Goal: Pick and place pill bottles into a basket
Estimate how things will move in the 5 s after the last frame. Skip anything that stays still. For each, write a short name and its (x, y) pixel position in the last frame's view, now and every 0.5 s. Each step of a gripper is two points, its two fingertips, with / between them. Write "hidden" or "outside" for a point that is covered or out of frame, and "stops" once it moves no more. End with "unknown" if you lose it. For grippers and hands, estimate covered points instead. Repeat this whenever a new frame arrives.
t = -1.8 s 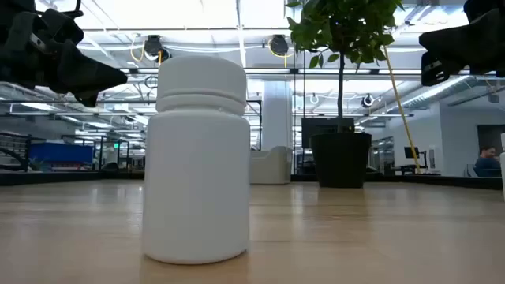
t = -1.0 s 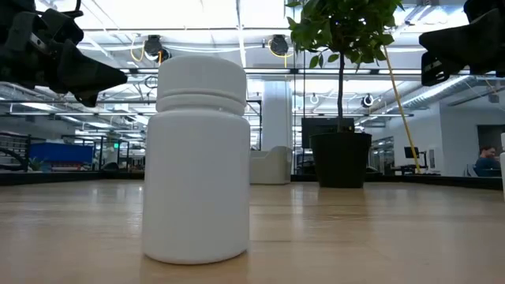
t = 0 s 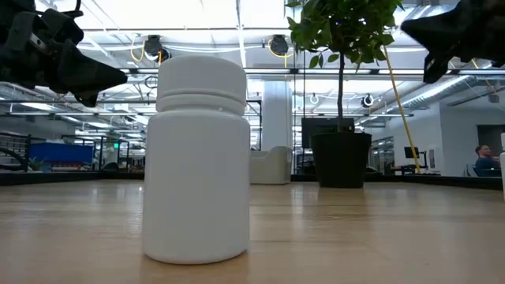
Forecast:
robot's right gripper: (404, 34)/(404, 34) (439, 4)/(438, 5) outside/(479, 33) outside outside outside outside outside outside outside outside

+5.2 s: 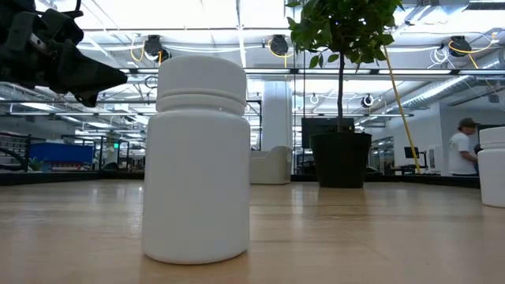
white pill bottle: (503, 168) (497, 167) (428, 125) (360, 84) (304, 66) (257, 65) (239, 73) (239, 87) (239, 92) stops
robot's left gripper: (127, 80)/(125, 77) (127, 80)/(125, 77) (127, 80)/(125, 77) (128, 80)/(125, 78) (133, 78)/(131, 76) (133, 69)/(132, 66) (137, 72)/(135, 66) (182, 42)/(180, 36) (225, 66)/(222, 52) (247, 81)/(248, 45) (260, 78)/(264, 50)
robot's right gripper: outside/(486, 191) outside/(487, 209) (438, 161)/(427, 160) (337, 81)/(336, 90) (263, 87)/(269, 94) (222, 86)/(232, 94) (214, 88)/(222, 100) (218, 102)/(226, 113) (223, 113)/(231, 123) stops

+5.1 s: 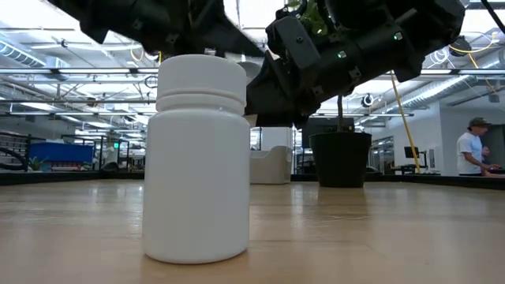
white pill bottle: (240, 94) (239, 92) (239, 91) (236, 80) (231, 63) (238, 80) (242, 98) (271, 124) (269, 143) (267, 144) (263, 157)
robot's left gripper: (259, 83)/(263, 60) (258, 83)/(261, 64) (258, 83)/(261, 62) (255, 84)/(259, 70) (246, 58)/(250, 45) (245, 71)/(253, 63) (244, 96)/(253, 90) (273, 118)/(281, 115) (271, 136)/(280, 133) (270, 140)/(278, 136) (267, 150)/(274, 146)
robot's right gripper: (223, 115)/(232, 124) (222, 112)/(230, 122) (221, 109)/(229, 119) (225, 118)/(235, 130) (272, 87)/(272, 110) (366, 41)/(348, 73) (427, 57)/(402, 89) (432, 52)/(405, 84) (439, 47)/(411, 82) stops

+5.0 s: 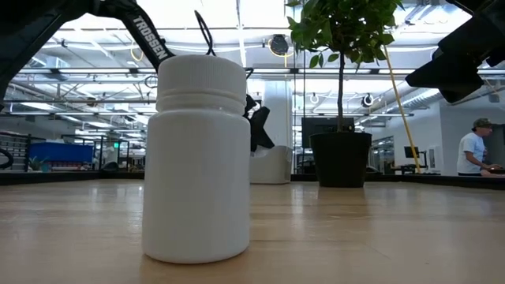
robot's left gripper: (267, 150)/(274, 146) (259, 159)/(267, 157) (256, 164)/(270, 161) (260, 132)/(271, 127) (281, 85)/(288, 75) (301, 51)/(308, 35) (304, 41)/(311, 24) (308, 32)/(315, 13) (307, 32)/(315, 14) (307, 33)/(314, 16) (306, 38)/(313, 21)
robot's right gripper: (439, 48)/(410, 81) (439, 48)/(410, 81) (439, 50)/(410, 83) (439, 51)/(410, 83) outside/(461, 81) outside outside outside outside outside outside

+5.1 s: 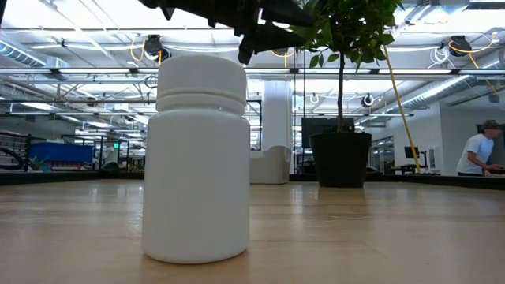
white pill bottle: hidden (503, 142) (453, 98) (364, 75) (327, 61) (310, 39) (298, 19) (298, 3) stops
robot's left gripper: (305, 40)/(313, 23) (309, 32)/(314, 9) (304, 33)/(306, 12) (297, 46)/(303, 12) (305, 38)/(313, 7) (304, 38)/(312, 7) (312, 8)/outside outside outside outside outside
robot's right gripper: outside outside (468, 128)/(439, 141) (370, 97)/(360, 109) (332, 83)/(325, 95) (310, 59)/(304, 72) (291, 36)/(287, 51) outside/(279, 4) outside outside outside

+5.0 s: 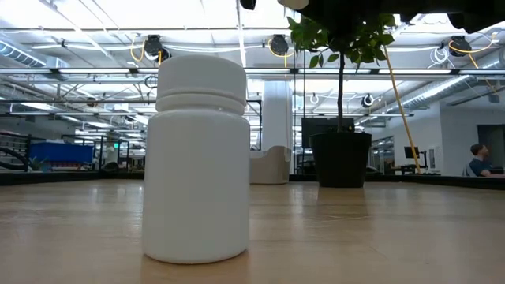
white pill bottle: (298, 0) (292, 18) (283, 39) (265, 74) (256, 91) hidden hidden hidden hidden hidden hidden
robot's left gripper: outside outside (287, 37)/(296, 30) (274, 64)/(284, 60) (257, 90)/(266, 86) (236, 113)/(244, 109) (236, 129)/(243, 126) (246, 144)/(253, 142) (239, 153)/(248, 151) (243, 150)/(252, 149) (243, 150)/(254, 148)
robot's right gripper: outside outside/(291, 33) (353, 63)/(336, 88) (395, 66)/(367, 92) (395, 64)/(370, 89) (382, 71)/(362, 92) (377, 74)/(359, 94) (378, 81)/(360, 98) (378, 83)/(359, 99) (378, 95)/(361, 110) (380, 90)/(362, 107)

